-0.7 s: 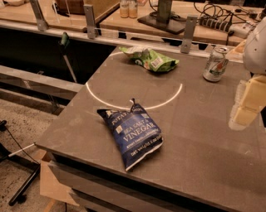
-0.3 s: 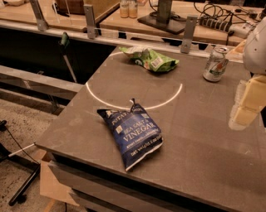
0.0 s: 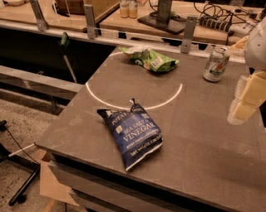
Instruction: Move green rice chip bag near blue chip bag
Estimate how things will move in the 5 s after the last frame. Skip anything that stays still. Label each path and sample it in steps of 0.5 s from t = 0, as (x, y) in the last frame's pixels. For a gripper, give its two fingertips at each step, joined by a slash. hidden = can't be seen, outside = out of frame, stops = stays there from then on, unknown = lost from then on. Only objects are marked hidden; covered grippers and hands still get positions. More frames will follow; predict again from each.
green rice chip bag: (150, 59) (150, 59) (150, 59) (150, 59) (150, 59) (150, 59) (150, 59) (150, 59) (147, 59) (145, 58) (152, 61)
robot gripper: (234, 121)/(227, 53) (203, 103)/(204, 45) (186, 94)/(195, 40) (177, 88)/(191, 36) (170, 84)/(189, 39) (164, 82)/(185, 44) (155, 79)/(175, 47) (148, 75)/(165, 50) (146, 71)/(155, 56) (147, 68)/(149, 61) (156, 69)/(158, 63)

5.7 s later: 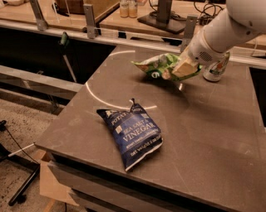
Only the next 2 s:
green rice chip bag: (168, 68) (174, 77) (172, 88) (167, 104) (167, 109)
robot gripper: (174, 74)/(176, 67) (184, 85)/(185, 77) (187, 98)/(187, 89) (189, 116)/(185, 94) (197, 128)/(192, 79)

